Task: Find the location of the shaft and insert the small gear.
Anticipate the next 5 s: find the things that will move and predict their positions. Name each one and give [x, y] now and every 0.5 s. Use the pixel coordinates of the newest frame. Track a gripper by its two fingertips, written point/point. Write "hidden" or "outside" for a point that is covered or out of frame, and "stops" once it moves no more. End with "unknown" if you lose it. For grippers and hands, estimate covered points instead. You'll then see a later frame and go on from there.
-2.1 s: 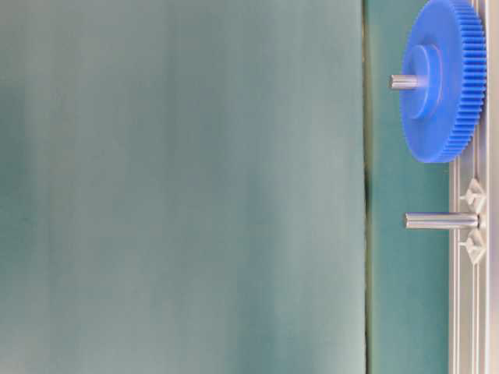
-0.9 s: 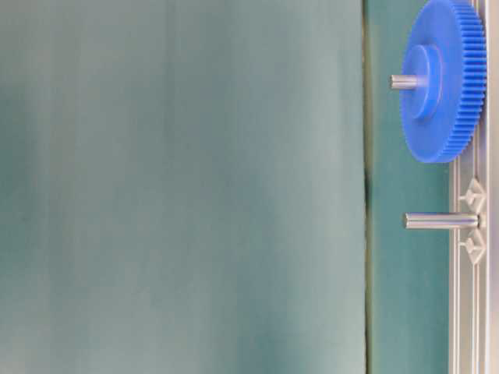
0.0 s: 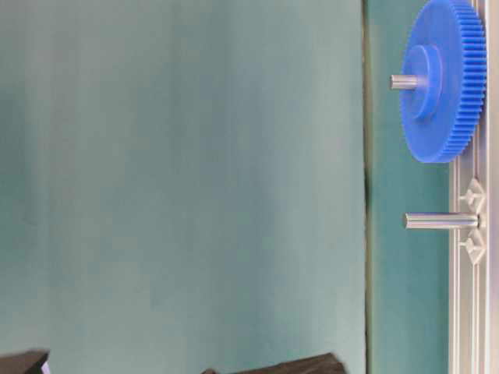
robot's left gripper: [307, 365]/[308, 369] [377, 331]/[379, 335] [435, 298]/[439, 301] [479, 284]/[484, 287] outside outside outside outside outside outside outside

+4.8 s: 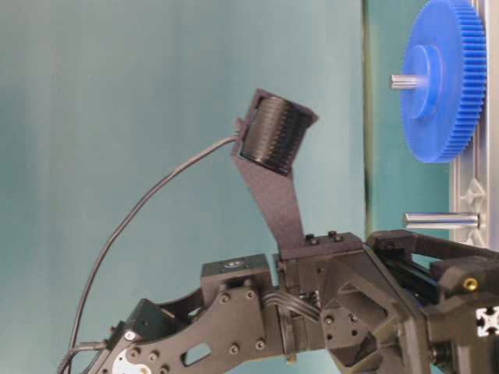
small blue gear: hidden hidden hidden hidden hidden hidden hidden [493, 267] [453, 270] [395, 244] [349, 220]
robot's left gripper: outside outside outside outside outside outside outside [459, 249]/outside [402, 244]/[441, 274] [321, 212]/[340, 229] [305, 204]/[321, 216]

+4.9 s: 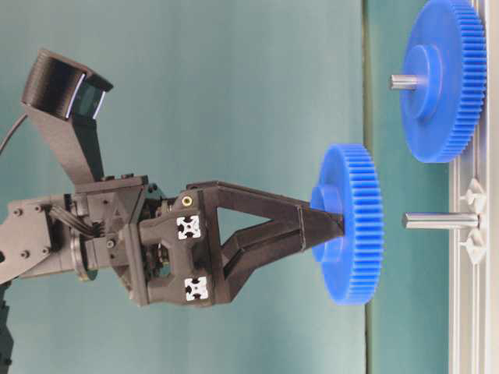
small blue gear: [350, 224] [343, 208] [374, 209] [400, 219] [403, 223] [401, 222] [403, 219] [403, 219] [408, 220] [431, 221] [440, 221]
robot's left gripper: [307, 207]/[323, 218] [302, 196]/[317, 206] [322, 192]/[341, 199] [361, 201]/[386, 208] [368, 213]/[393, 223] [363, 213]/[387, 223] [365, 200]/[388, 208] [364, 201]/[386, 209] [357, 198]/[387, 206] [357, 203]/[387, 214] [321, 203]/[344, 214]

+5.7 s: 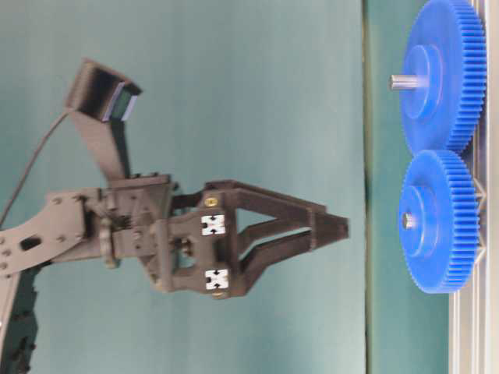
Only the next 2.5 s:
robot's left gripper: [315, 206]/[337, 221] [290, 207]/[307, 222] [281, 204]/[296, 218] [278, 202]/[292, 215] stops

